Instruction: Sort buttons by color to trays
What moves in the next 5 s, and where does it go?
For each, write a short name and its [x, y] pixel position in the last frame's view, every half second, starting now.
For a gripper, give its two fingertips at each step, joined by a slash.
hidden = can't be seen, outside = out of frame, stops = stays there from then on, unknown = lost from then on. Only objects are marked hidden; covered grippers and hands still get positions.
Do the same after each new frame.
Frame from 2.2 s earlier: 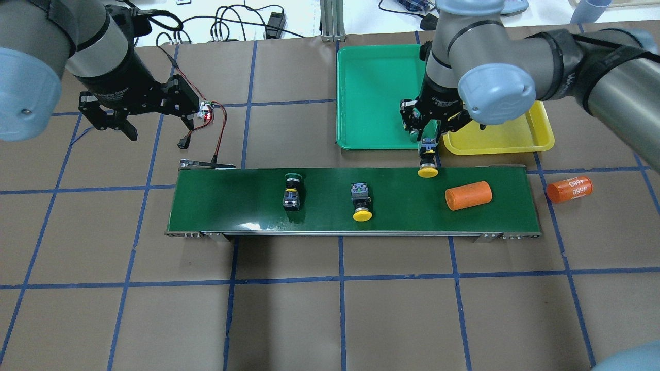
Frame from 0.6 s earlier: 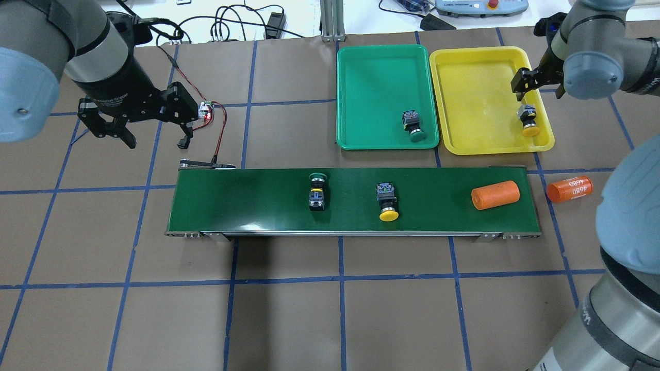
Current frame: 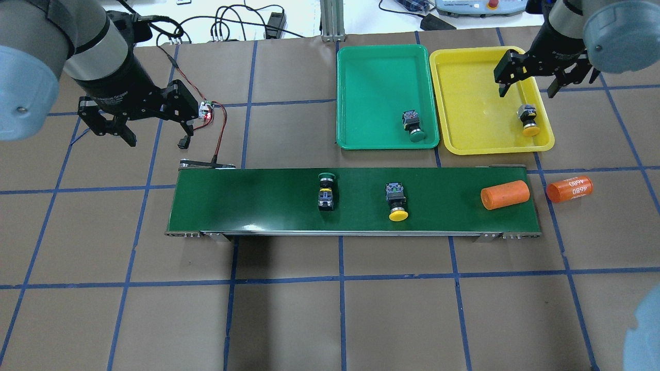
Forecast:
yellow push button: [396, 202] [405, 202] [413, 202] [423, 201] [434, 199] [450, 177] [472, 133] [495, 115] [492, 123] [492, 123] hidden
green push button: [326, 192] [334, 192] [342, 192] [350, 192] [358, 192] [366, 192] [374, 192] [382, 192] [390, 192] [398, 192] [407, 192]
plain orange cylinder: [505, 195] [513, 195] [522, 195] [537, 197] [553, 200] [569, 207] [574, 217] stops
orange cylinder with white print: [569, 189] [569, 189] [569, 188] [571, 186] [572, 183] [568, 173] [564, 165] stops
robot's right gripper: [502, 94]/[547, 95] [444, 144]/[489, 147] [407, 166]/[450, 167] [406, 180]/[447, 181] [415, 193]/[443, 194] [438, 170]/[456, 170] [464, 123]/[481, 123] [490, 101]/[507, 101] [488, 100]/[513, 100] [464, 103]/[505, 101] [414, 142]/[456, 142]

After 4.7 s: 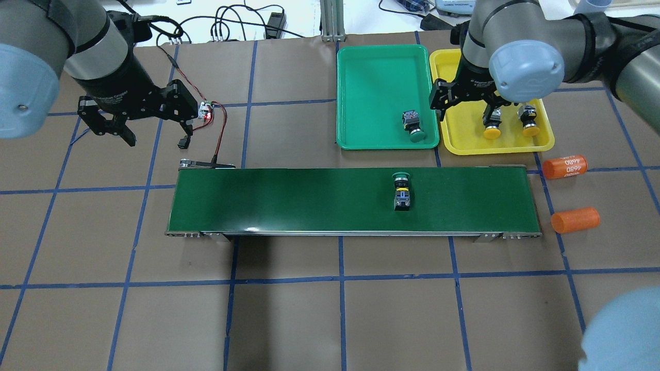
green push button: [402, 192] [410, 192] [419, 192] [419, 175] [412, 142] [405, 110] [390, 104] [370, 111] stops
robot's right gripper: [443, 118]/[485, 117] [402, 157]/[444, 156] [402, 189]/[444, 189] [415, 199]/[435, 199] [417, 165]/[432, 165] [402, 111]/[415, 111] [385, 109]/[397, 109] [377, 104]/[410, 104] [397, 110]/[439, 111] [425, 119]/[476, 121] [435, 128]/[488, 130]

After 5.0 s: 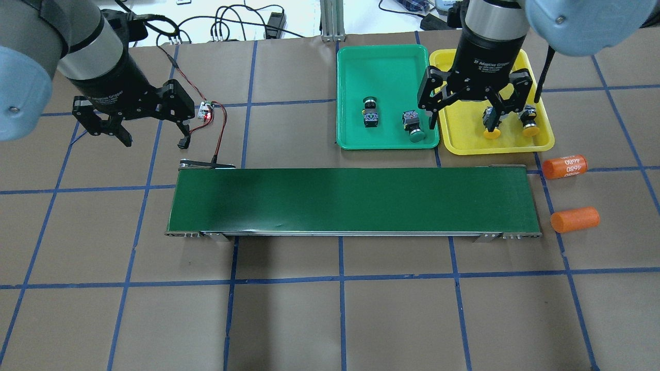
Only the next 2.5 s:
robot's left gripper: [132, 142]/[185, 133] [129, 152]/[182, 143] stops
robot's right gripper: [434, 127]/[487, 130] [445, 144]/[499, 146] [464, 142]/[521, 146] [467, 147]/[525, 151] [465, 135]/[521, 138] [466, 128]/[522, 131]

